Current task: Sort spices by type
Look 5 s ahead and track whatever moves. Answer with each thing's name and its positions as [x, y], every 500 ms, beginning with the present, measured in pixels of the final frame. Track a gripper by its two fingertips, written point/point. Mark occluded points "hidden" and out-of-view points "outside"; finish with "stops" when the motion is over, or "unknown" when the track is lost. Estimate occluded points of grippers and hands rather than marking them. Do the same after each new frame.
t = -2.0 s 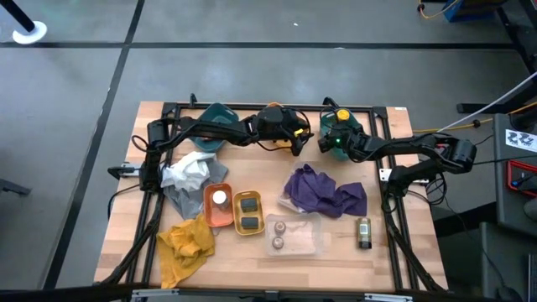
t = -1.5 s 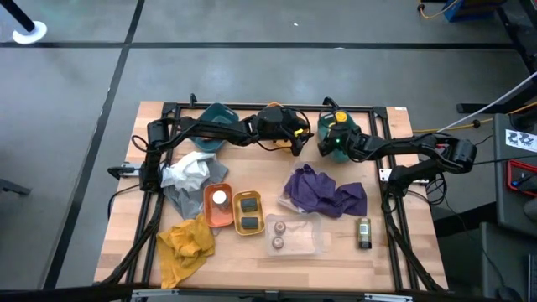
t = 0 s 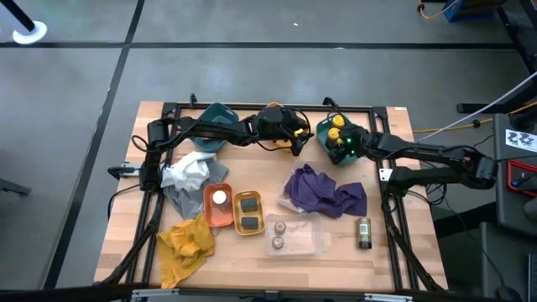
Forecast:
black-capped spice jar with green label: [364, 233] [364, 233] [364, 233] [364, 233] [364, 233] [364, 233] [364, 233] [364, 233] [364, 233] [355, 223] [344, 211]
robot's left gripper: [311, 127]/[314, 134] [311, 127]/[314, 134] [311, 127]/[314, 134] [311, 127]/[314, 134] [310, 129]/[313, 136] [311, 136]/[314, 143] [313, 141]/[315, 149] [313, 142]/[315, 150] [313, 142]/[315, 150] [315, 152]/[316, 160] [319, 174]/[317, 184]
robot's right gripper: [332, 148]/[342, 142] [340, 166]/[349, 161] [344, 170]/[352, 165] [349, 175]/[357, 171] [341, 205]/[349, 199] [350, 234]/[360, 229] [358, 244]/[371, 241] [359, 241]/[373, 238] [358, 240]/[371, 236] [353, 234]/[362, 231] [339, 218]/[346, 213]

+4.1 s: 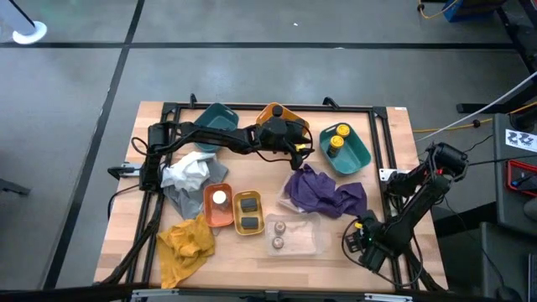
black-capped spice jar with green label: [364, 233] [353, 221] [341, 207] [327, 201] [325, 202] [323, 202] [321, 201] [320, 200] stops
robot's left gripper: [313, 142]/[315, 150] [317, 157]/[317, 166] [320, 178]/[317, 187] [320, 187]/[317, 197] [319, 190]/[316, 200] [320, 190]/[318, 200] [318, 192]/[315, 203] [317, 190]/[314, 204] [317, 198]/[313, 210] [318, 203]/[313, 216] [318, 204]/[314, 215]
robot's right gripper: [358, 240]/[371, 236] [350, 232]/[358, 228] [337, 214]/[343, 209] [325, 209]/[330, 202] [322, 210]/[325, 201] [321, 210]/[323, 200] [320, 209]/[322, 199] [319, 208]/[320, 198] [318, 210]/[320, 200] stops

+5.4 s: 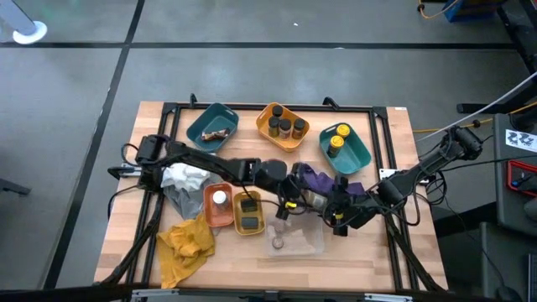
black-capped spice jar with green label: [317, 200] [309, 168] [311, 140] [313, 143] [316, 150] [316, 154] [316, 155] [315, 156] [315, 146] [315, 131] [305, 128]
robot's left gripper: [317, 195]/[313, 206] [306, 161]/[304, 173] [307, 133]/[306, 144] [309, 139]/[308, 150] [312, 144]/[310, 156] [312, 145]/[310, 157] [312, 148]/[310, 160] [312, 150]/[310, 162] [310, 144]/[309, 160] [290, 136]/[291, 151] [267, 119]/[271, 131]
robot's right gripper: [317, 216]/[319, 198] [330, 178]/[335, 159] [343, 153]/[354, 137] [331, 164]/[339, 144] [330, 168]/[336, 147] [324, 171]/[330, 150] [323, 171]/[330, 151] [324, 167]/[329, 153] [323, 162]/[329, 148] [323, 146]/[330, 133] [309, 134]/[314, 123]

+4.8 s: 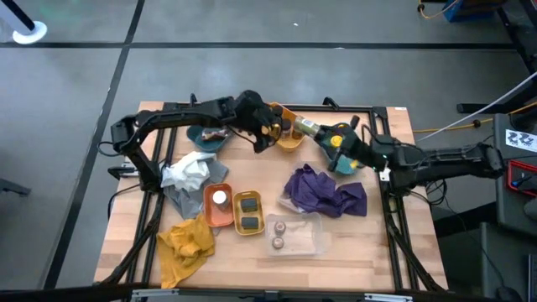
black-capped spice jar with green label: [310, 128] [299, 128] [291, 132] [290, 133] [292, 130] [290, 133] stops
robot's left gripper: [275, 128]/[277, 141] [263, 112]/[267, 124] [259, 109]/[263, 121] [247, 115]/[250, 129] [226, 128]/[227, 144] [216, 137]/[216, 152] [212, 143]/[212, 159] stops
robot's right gripper: [315, 138]/[322, 127] [302, 133]/[306, 122] [292, 136]/[295, 126] [291, 138]/[293, 127] [295, 134]/[297, 125] [291, 140]/[293, 131] [288, 141]/[292, 128] [292, 129]/[297, 116] [313, 114]/[320, 99] [343, 133]/[351, 120] [362, 145]/[368, 133]

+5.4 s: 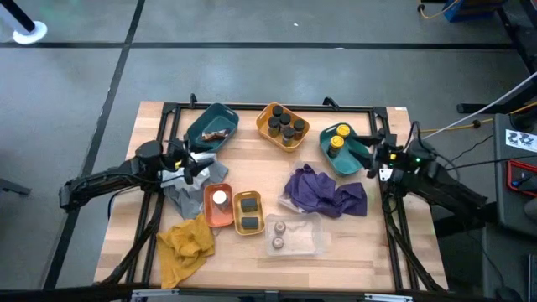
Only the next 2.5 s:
robot's right gripper: [350, 150]/[353, 138] [339, 150]/[344, 138] stops

